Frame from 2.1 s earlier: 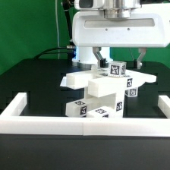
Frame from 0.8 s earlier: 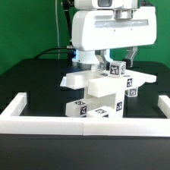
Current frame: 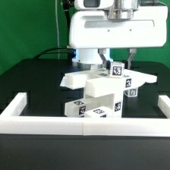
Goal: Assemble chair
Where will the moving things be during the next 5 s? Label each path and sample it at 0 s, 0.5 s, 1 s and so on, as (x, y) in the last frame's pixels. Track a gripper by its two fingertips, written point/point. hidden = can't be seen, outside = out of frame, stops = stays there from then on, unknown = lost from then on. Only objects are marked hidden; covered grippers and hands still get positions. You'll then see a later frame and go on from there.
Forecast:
white tagged chair nut: (117, 70) (116, 70) (116, 70) (117, 70) (118, 70) (118, 70) (118, 70) (118, 70) (118, 70) (119, 70) (120, 69)
white chair assembly: (105, 91) (106, 91) (106, 91) (107, 91) (107, 91) (107, 91) (107, 91) (106, 91) (107, 90) (108, 91) (109, 91)
gripper: (110, 69)/(123, 68) (110, 68)/(123, 69) (111, 68)/(123, 69) (107, 67)/(129, 70) (104, 68)/(135, 69) (105, 70)/(134, 69) (105, 70)/(131, 69) (112, 70)/(124, 69) (112, 69)/(125, 70) (112, 69)/(124, 70) (113, 69)/(123, 71)

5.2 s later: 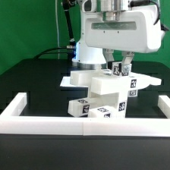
white tagged chair nut: (121, 69) (122, 70) (127, 69) (132, 69) (133, 69) (133, 69) (129, 69) (124, 70) (121, 70) stops
white chair assembly: (110, 91) (110, 91) (112, 90) (114, 90) (114, 90) (114, 90) (113, 90) (111, 91) stops
gripper: (113, 69)/(122, 71) (111, 68)/(132, 72) (109, 71)/(139, 72) (107, 72)/(137, 72) (105, 68)/(136, 68) (92, 64)/(123, 65) (83, 70)/(114, 71) (76, 78)/(107, 79) (69, 78)/(100, 81) (76, 69)/(108, 71) (98, 53)/(130, 53)

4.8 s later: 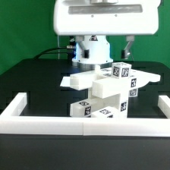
white chair assembly: (110, 91) (110, 91) (111, 91) (113, 91) (115, 91) stops
gripper: (87, 59)/(119, 59) (104, 53)/(135, 52) (110, 64)/(140, 64) (108, 67)/(138, 67) (112, 68)/(130, 68) (115, 68)/(128, 68) (116, 68)/(129, 68) (119, 68)/(130, 68) (122, 67)/(131, 68) (121, 67)/(135, 68) (117, 66)/(143, 66)

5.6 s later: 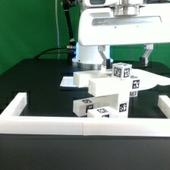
gripper: (111, 66)/(141, 65) (107, 67)/(133, 66) (114, 67)/(127, 66) (114, 66)/(127, 66) (115, 66)/(128, 66) (116, 66)/(128, 66) (118, 66)/(128, 66) (111, 65)/(139, 65) (111, 65)/(141, 65) (110, 66)/(137, 65) (115, 66)/(128, 66)

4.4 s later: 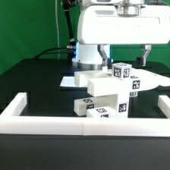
white chair assembly: (116, 91) (118, 91) (120, 91) stops
gripper: (110, 66)/(138, 65) (112, 66)/(131, 66) (116, 66)/(128, 66) (115, 66)/(129, 66) (109, 59)/(137, 58) (109, 54)/(139, 53) (112, 53)/(139, 52) (112, 55)/(139, 54) (115, 68)/(139, 67) (114, 69)/(138, 69) (115, 72)/(139, 73)

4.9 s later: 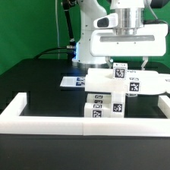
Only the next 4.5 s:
white tagged chair nut: (131, 91) (131, 91) (131, 91) (131, 91) (131, 91) (131, 91) (130, 91) (129, 83) (130, 73) (131, 63)
gripper: (115, 72)/(139, 72) (116, 79)/(140, 79) (118, 79)/(141, 80) (121, 83)/(144, 84) (120, 85)/(143, 86) (120, 88)/(142, 89) (121, 89)/(138, 91) (124, 90)/(134, 90) (125, 89)/(134, 90) (125, 67)/(135, 67)

